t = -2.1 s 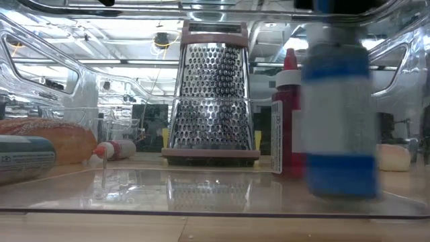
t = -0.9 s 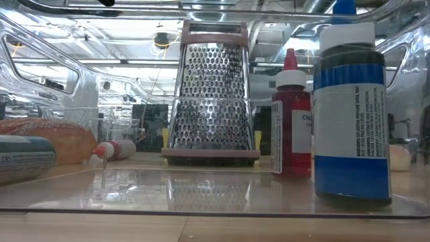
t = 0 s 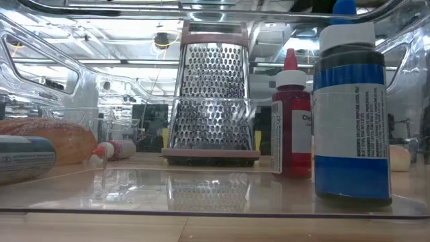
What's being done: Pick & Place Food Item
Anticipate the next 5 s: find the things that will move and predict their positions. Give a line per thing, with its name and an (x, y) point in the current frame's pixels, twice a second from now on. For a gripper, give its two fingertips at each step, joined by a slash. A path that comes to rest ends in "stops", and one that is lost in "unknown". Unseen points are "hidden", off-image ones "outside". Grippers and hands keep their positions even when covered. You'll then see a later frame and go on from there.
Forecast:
blue food coloring bottle: hidden hidden hidden hidden hidden hidden hidden (329, 1) (250, 0) (270, 38) (290, 75)
robot's right gripper: (282, 17)/(287, 27) (273, 76)/(279, 86) (283, 99)/(289, 105) (285, 108)/(293, 114) (284, 123)/(291, 127) (286, 123)/(289, 124) (303, 69)/(305, 73) outside outside outside/(274, 10) (296, 45)/(290, 58)

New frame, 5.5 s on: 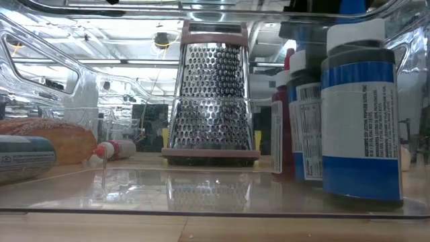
robot's right gripper: (320, 68)/(312, 77) (327, 71)/(313, 84) (314, 2)/(305, 28) outside outside outside outside outside outside outside outside

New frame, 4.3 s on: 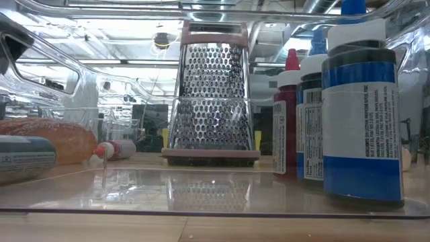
blue food coloring bottle: (12, 160) (21, 158) (15, 159) (13, 159) (13, 159) (13, 158) (17, 159) (16, 159) (21, 160) stops

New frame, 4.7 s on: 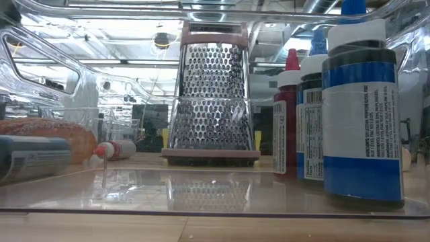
blue food coloring bottle: (361, 110) (361, 110) (361, 110) (361, 110) (361, 110) (361, 110) (360, 110) (355, 110) (350, 111) (345, 112) (345, 112)
blue food coloring bottle: (21, 160) (22, 160) (23, 160) hidden hidden hidden (173, 7) (171, 30) (169, 54) (166, 75) (160, 77)
robot's left gripper: outside outside outside outside outside outside outside (204, 2)/outside (192, 33)/(187, 21) (181, 33)/(175, 20) (167, 41)/(159, 30)

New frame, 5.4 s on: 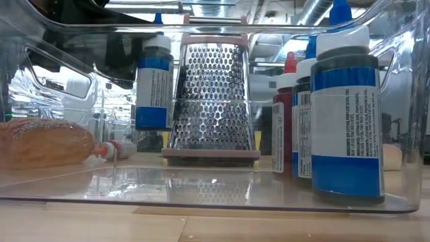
blue food coloring bottle: (155, 78) (154, 77) (222, 150) (223, 154) stops
orange food coloring bottle: (116, 150) (116, 150) (116, 150) (116, 150) (116, 150) (116, 150) (116, 150) (116, 150) (116, 150) (124, 124) (132, 98)
seeded bread loaf: (42, 144) (42, 144) (42, 144) (42, 144) (42, 144) (42, 144) (42, 144) (42, 144) (42, 144) (50, 143) (58, 141)
robot's left gripper: (165, 46)/(156, 33) (165, 46)/(154, 31) (164, 45)/(149, 24) (139, 4)/outside (123, 59)/(117, 53) (131, 80)/(121, 84) (134, 111)/(111, 122) (134, 126)/(103, 135) (124, 142)/(92, 147) (132, 151)/(103, 158) (142, 132)/(127, 139)

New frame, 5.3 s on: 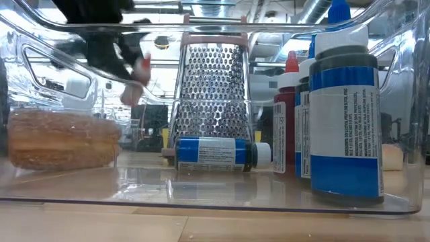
orange food coloring bottle: (137, 82) (159, 74) (181, 67) (204, 59) (191, 83) (178, 107) (173, 117) stops
robot's left gripper: (149, 78)/(139, 85) outside outside (224, 37)/(215, 21) outside outside outside outside outside outside outside

